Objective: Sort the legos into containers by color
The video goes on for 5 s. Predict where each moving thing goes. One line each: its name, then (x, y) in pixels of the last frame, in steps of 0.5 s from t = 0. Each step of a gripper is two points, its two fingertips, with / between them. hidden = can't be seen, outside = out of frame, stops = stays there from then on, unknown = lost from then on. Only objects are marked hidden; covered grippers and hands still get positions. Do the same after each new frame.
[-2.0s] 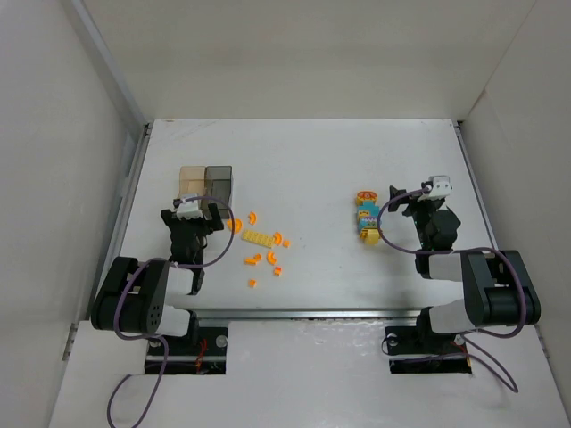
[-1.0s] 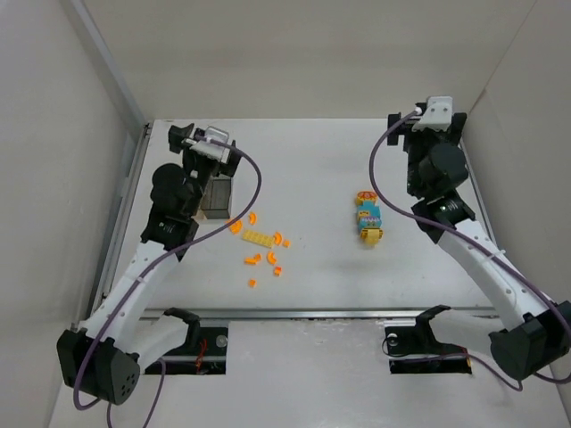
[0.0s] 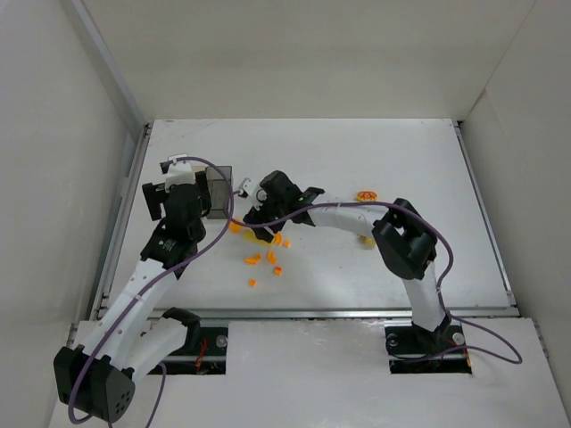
long yellow lego plate: (258, 238) hidden hidden (275, 212) (281, 187) (283, 177) (284, 178) (285, 178) hidden hidden hidden
robot's left gripper: (158, 195)/(191, 187) (157, 196)/(190, 188) (161, 196)/(193, 189) (203, 185)/(233, 191) (258, 169)/(280, 184) (276, 179)/(283, 185) (275, 171)/(286, 181) (280, 174)/(283, 176) (239, 170)/(243, 171) (216, 177)/(220, 178) (220, 183)/(224, 184)
robot's right gripper: (258, 237)/(268, 219) (255, 248)/(264, 231) (260, 241)/(265, 234) (279, 212)/(286, 204) (287, 188)/(296, 180) (286, 190)/(295, 182) (284, 190)/(293, 182) (283, 192)/(291, 184) (270, 203)/(294, 181) (272, 202)/(298, 181) (276, 203)/(302, 183)

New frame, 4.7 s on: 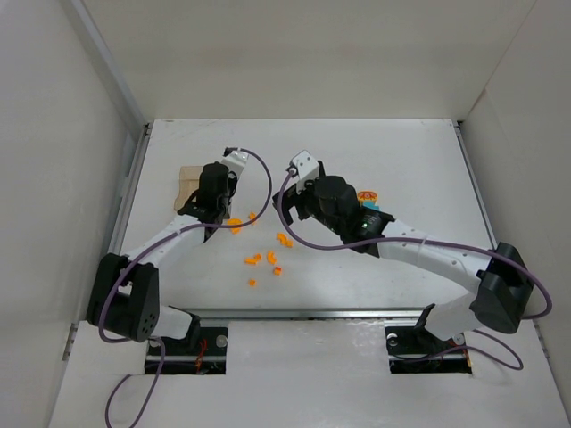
curved orange lego: (281, 238) (281, 238) (281, 238) (281, 238) hidden (278, 236) (280, 214) (280, 201) (275, 211) hidden (274, 218)
robot's left gripper: (217, 181)/(221, 182) (216, 182)/(230, 187) (215, 180)/(227, 183) (223, 186)/(232, 190) (217, 205)/(229, 210) (217, 203)/(229, 207) (227, 203)/(237, 209) (250, 196)/(256, 207) (272, 207)/(273, 217) (276, 216)/(276, 221) (273, 215)/(272, 219)
robot's right gripper: (274, 202)/(300, 182) (278, 204)/(305, 184) (282, 202)/(309, 183) (280, 223)/(300, 206) (275, 240)/(289, 226) (280, 237)/(282, 236) (280, 218)/(282, 216) (285, 202)/(286, 201) (275, 212)/(276, 210) (275, 217)/(276, 216) (275, 217)/(276, 216)

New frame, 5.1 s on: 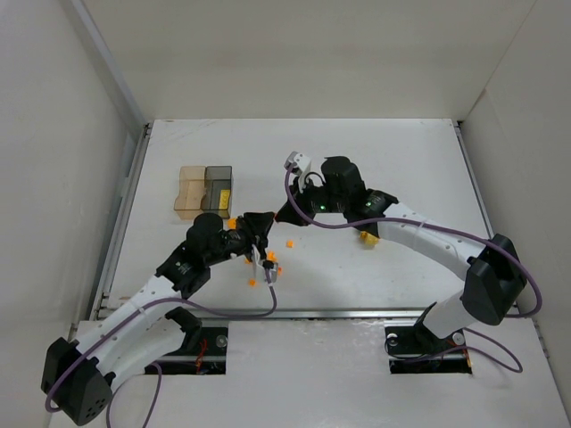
curved orange lego: (274, 218) (270, 222) hidden (260, 218) hidden hidden (214, 188) hidden hidden hidden hidden
robot's left gripper: (273, 214)/(273, 218) (271, 218)/(270, 222) (262, 222)/(261, 226) (260, 216)/(260, 219) (250, 228)/(251, 231) (216, 190)/(219, 191) (207, 188)/(223, 190) (238, 186)/(251, 200) (250, 199)/(261, 212) (251, 210)/(262, 221) (250, 215)/(260, 224)
robot's right gripper: (275, 217)/(276, 215) (272, 220)/(273, 218) (263, 225)/(265, 221) (261, 228)/(270, 211) (281, 198)/(296, 183) (279, 185)/(294, 172) (283, 179)/(297, 167) (284, 192)/(299, 180) (285, 200)/(300, 187) (293, 192)/(309, 181) (293, 191)/(310, 180)

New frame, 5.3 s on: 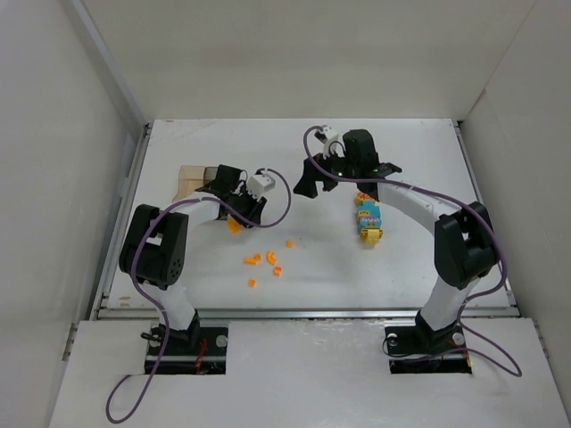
robot's left gripper: (255, 218)/(260, 222) (258, 197)/(263, 201) (217, 179)/(225, 182) (209, 181)/(223, 186) (247, 205)/(254, 220) (243, 211)/(246, 233) (237, 216)/(237, 239) (236, 220)/(236, 232) (243, 220)/(243, 232) (250, 195)/(255, 206) (217, 170)/(229, 175)
robot's right gripper: (294, 190)/(311, 179) (295, 190)/(313, 179) (297, 191)/(314, 179) (298, 191)/(316, 180) (298, 192)/(316, 180) (299, 196)/(317, 184) (299, 196)/(316, 184) (299, 197)/(316, 184) (299, 196)/(316, 184) (307, 183)/(327, 171) (309, 180)/(329, 168)

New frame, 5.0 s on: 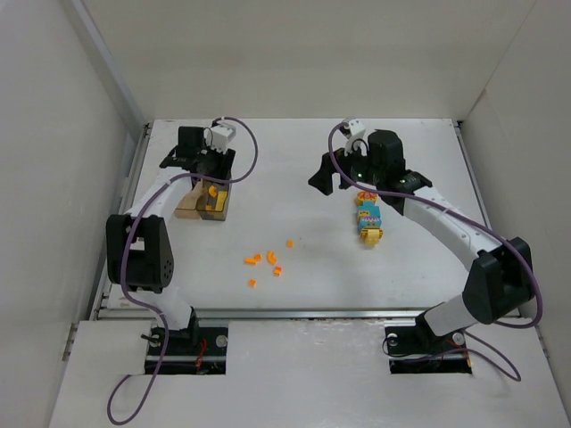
robot's left gripper: (216, 170)/(229, 175) (204, 170)/(232, 180) (199, 168)/(228, 180) (143, 193)/(178, 191) (124, 203)/(163, 196) (123, 205)/(162, 198) (126, 204)/(165, 197) (126, 204)/(165, 197) (123, 210)/(162, 202) (123, 210)/(161, 203) (117, 211)/(156, 202)
robot's right gripper: (309, 180)/(329, 168) (309, 183)/(330, 171) (295, 206)/(316, 192) (296, 232)/(307, 223) (280, 248)/(296, 240) (284, 243)/(295, 240) (288, 243)/(288, 243) (256, 209)/(258, 208) (215, 190)/(217, 189) (201, 200)/(223, 189) (236, 205)/(262, 192)

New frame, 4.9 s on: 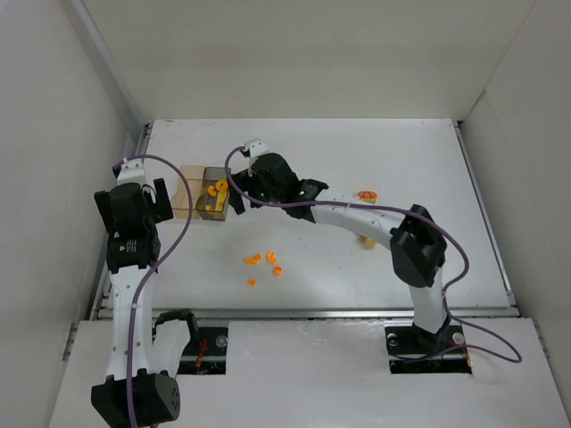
curved orange lego: (271, 258) (278, 263) (290, 271) (295, 273) hidden hidden hidden hidden hidden hidden hidden
robot's left gripper: (118, 211)/(156, 202) (118, 211)/(157, 202) (118, 210)/(157, 202) (119, 210)/(158, 201) (122, 211)/(161, 203) (122, 212)/(161, 204) (124, 213)/(162, 205) (114, 215)/(153, 205) (114, 215)/(152, 205) (138, 202)/(176, 203) (237, 213)/(246, 237)
robot's right gripper: (230, 201)/(255, 188) (270, 262)/(289, 249) (272, 263)/(289, 252) (287, 271)/(299, 263) (290, 273)/(299, 268) (283, 271)/(286, 269) (266, 248)/(269, 246) (205, 188)/(208, 186) (200, 185)/(214, 179) (215, 189)/(240, 177) (278, 198)/(302, 189)

